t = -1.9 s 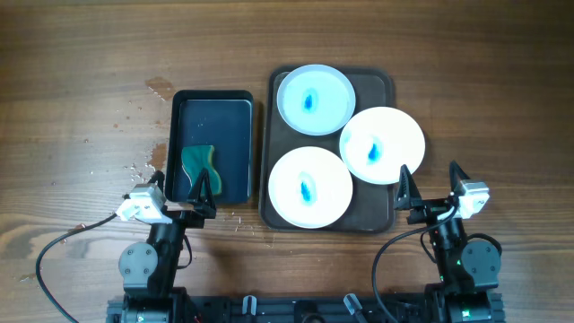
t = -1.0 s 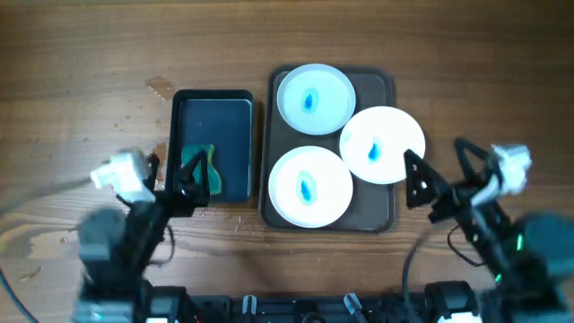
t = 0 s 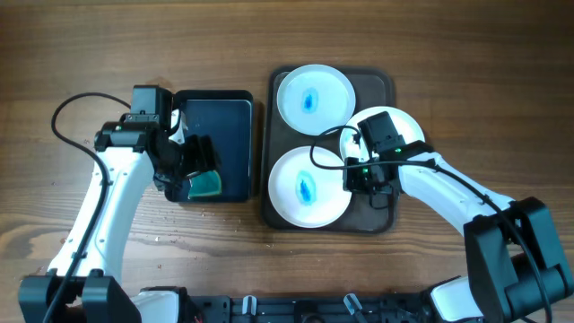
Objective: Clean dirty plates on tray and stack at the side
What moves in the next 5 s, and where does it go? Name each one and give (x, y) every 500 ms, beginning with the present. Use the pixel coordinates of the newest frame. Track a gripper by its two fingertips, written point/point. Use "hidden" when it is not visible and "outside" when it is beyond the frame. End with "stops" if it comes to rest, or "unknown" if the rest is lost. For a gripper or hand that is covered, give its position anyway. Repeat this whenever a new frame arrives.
green and yellow sponge: (201, 170) (203, 178) (236, 177) (268, 176) (301, 176) (298, 175) (294, 174) (290, 171) (287, 168) (246, 169) (196, 170)
white plate: (310, 187) (310, 178) (310, 177) (310, 177) (310, 177) (310, 175) (309, 174) (309, 176) (309, 177) (306, 163) (302, 145)
white plate: (382, 145) (387, 142) (387, 141) (387, 141) (387, 141) (391, 139) stops
robot's left gripper: (184, 174)/(218, 161) (204, 175)/(209, 173) (201, 177)/(214, 172) (262, 129)/(262, 129) (300, 171)/(300, 171) (333, 173)/(333, 173) (293, 171)/(293, 171) (333, 174)/(334, 174) (288, 173)/(288, 173) (207, 138)/(207, 138) (168, 147)/(195, 133)
robot's right gripper: (349, 183)/(350, 184) (351, 182)/(352, 182) (352, 183)/(352, 183) (352, 181)/(352, 182) (352, 181)/(352, 181) (356, 180)/(357, 181) (351, 182)/(352, 182) (355, 183)/(355, 183) (351, 184)/(352, 184) (351, 181)/(351, 181) (345, 142)/(346, 142)

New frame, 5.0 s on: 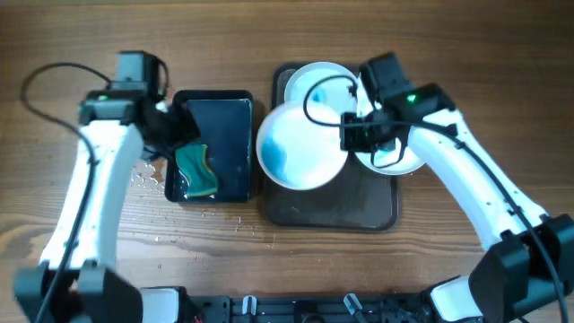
white plate: (302, 145) (273, 135) (243, 125) (226, 118) (233, 109) (241, 124) (526, 104) (478, 129) (452, 142) stops
white plate: (394, 136) (394, 136) (394, 136) (394, 136) (394, 136) (394, 136) (394, 136) (394, 136) (397, 134) (396, 136) (350, 165)
robot's left gripper: (168, 147)/(195, 133) (97, 155)/(137, 120) stops
robot's right gripper: (345, 142)/(346, 142) (273, 102)/(273, 101) (250, 102)/(250, 102) (246, 104)/(246, 104) (249, 98)/(250, 97) (276, 99)/(277, 99) (564, 135)/(564, 136) (479, 168)/(490, 175) (417, 127)/(433, 132) (439, 128)/(453, 132) (415, 153)/(416, 153)

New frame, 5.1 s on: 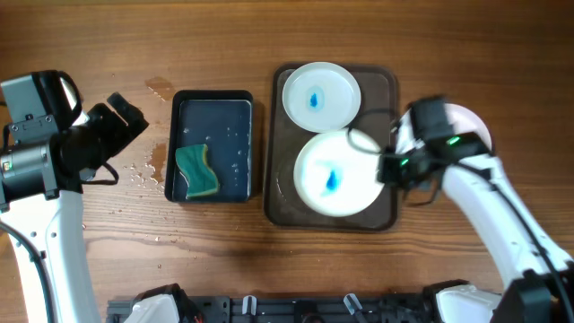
green and yellow sponge: (196, 170) (196, 170) (201, 175) (203, 177) (205, 175) (235, 160) (292, 156) (314, 176) (343, 182) (302, 166) (331, 170)
white plate: (339, 172) (331, 180) (329, 182) (329, 182) (329, 182) (327, 179) (324, 173) (324, 172) (326, 170) (321, 167) (325, 170)
robot's left gripper: (99, 149)/(138, 114) (161, 155)/(193, 136) (207, 184)/(208, 183) (197, 173)/(198, 172) (203, 175)/(207, 173) (210, 131)/(210, 131) (329, 161)/(330, 161) (306, 157)/(306, 157) (352, 183)/(352, 183) (290, 155)/(290, 155) (347, 177)/(347, 177)
robot's right gripper: (385, 173)/(386, 173) (377, 140)/(387, 141) (377, 143)/(387, 144) (373, 183)/(383, 185) (366, 171)/(378, 174) (366, 177)/(366, 177) stops

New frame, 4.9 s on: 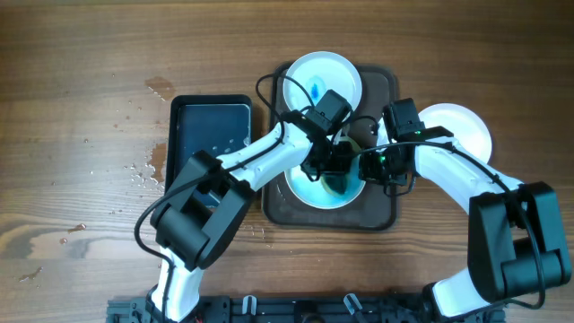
green and yellow sponge: (338, 171) (300, 166) (242, 175) (206, 178) (204, 173) stops
white plate: (326, 170) (325, 171) (326, 172) (303, 156) (248, 120) (224, 109) (225, 113) (226, 111) (228, 109) (424, 59) (445, 125)
robot's left gripper: (346, 173)/(346, 173) (297, 166)/(297, 166) (235, 133)/(236, 133) (182, 161)/(203, 150) (100, 145)/(140, 109) stops
robot's right gripper: (364, 176)/(364, 176) (364, 177)/(364, 177) (362, 171)/(362, 172) (372, 164)/(372, 164) (274, 95)/(275, 95) (248, 98)/(248, 97) (244, 100)/(245, 100) (244, 99)/(244, 99) (250, 98)/(250, 97) (423, 65)/(424, 65) (478, 160)/(485, 169)

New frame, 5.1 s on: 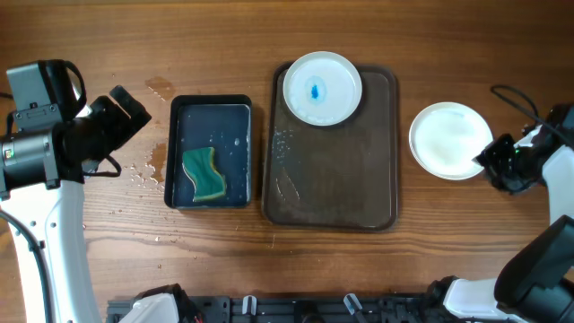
green and yellow sponge: (204, 173) (204, 173) (204, 173) (204, 174) (207, 178) (209, 181) (210, 182) (212, 184) (216, 162) (241, 134) (289, 132)
pale blue plate: (322, 89) (322, 91) (327, 104) (343, 135) (333, 158) (329, 167) (329, 167) (329, 167) (330, 166) stops
robot's left gripper: (101, 145)/(141, 109) (102, 145)/(141, 109) (102, 145)/(141, 109) (108, 148)/(147, 113) (181, 164)/(204, 152) (214, 182)/(215, 182) (206, 177)/(209, 176) (202, 177)/(217, 170) (210, 178)/(210, 178) (229, 130)/(229, 130) (329, 161)/(329, 161)
robot's right gripper: (475, 159)/(484, 171) (359, 78)/(381, 76) (363, 102)/(363, 102) (375, 165)/(375, 166) (380, 144)/(394, 145) (381, 148)/(396, 150) (382, 152)/(396, 155) (381, 158)/(394, 160) (366, 162)/(378, 164) (366, 164)/(366, 164) (366, 165)/(366, 165)

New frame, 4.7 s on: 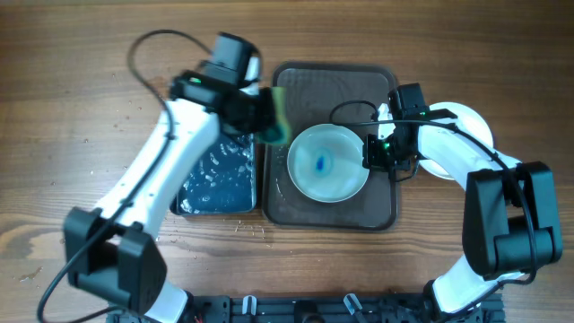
green and yellow sponge: (275, 118) (296, 140) (320, 159) (330, 161) (334, 162) (313, 161) (256, 142) (221, 168) (212, 177) stops
pale blue plate: (328, 163) (327, 161) (326, 162) (327, 165) (327, 164) (325, 165) (325, 165) (331, 167) (285, 145) (234, 120) (222, 115)
robot's left gripper: (271, 119)/(271, 119) (318, 162)/(318, 162) (338, 154)/(339, 154) (310, 160)/(310, 160) (347, 165)/(347, 165) (316, 170)/(316, 170) (285, 144)/(285, 144) (208, 176)/(213, 174) (133, 143)/(172, 112) (104, 148)/(140, 111) (104, 148)/(140, 111)
robot's right gripper: (366, 164)/(366, 165) (365, 166)/(365, 166) (364, 167)/(365, 167) (364, 169)/(364, 169) (365, 169)/(366, 169) (364, 169)/(364, 169) (363, 169)/(364, 169) (365, 166)/(366, 166) (354, 143)/(355, 143) (270, 96)/(270, 96) (249, 103)/(249, 102)

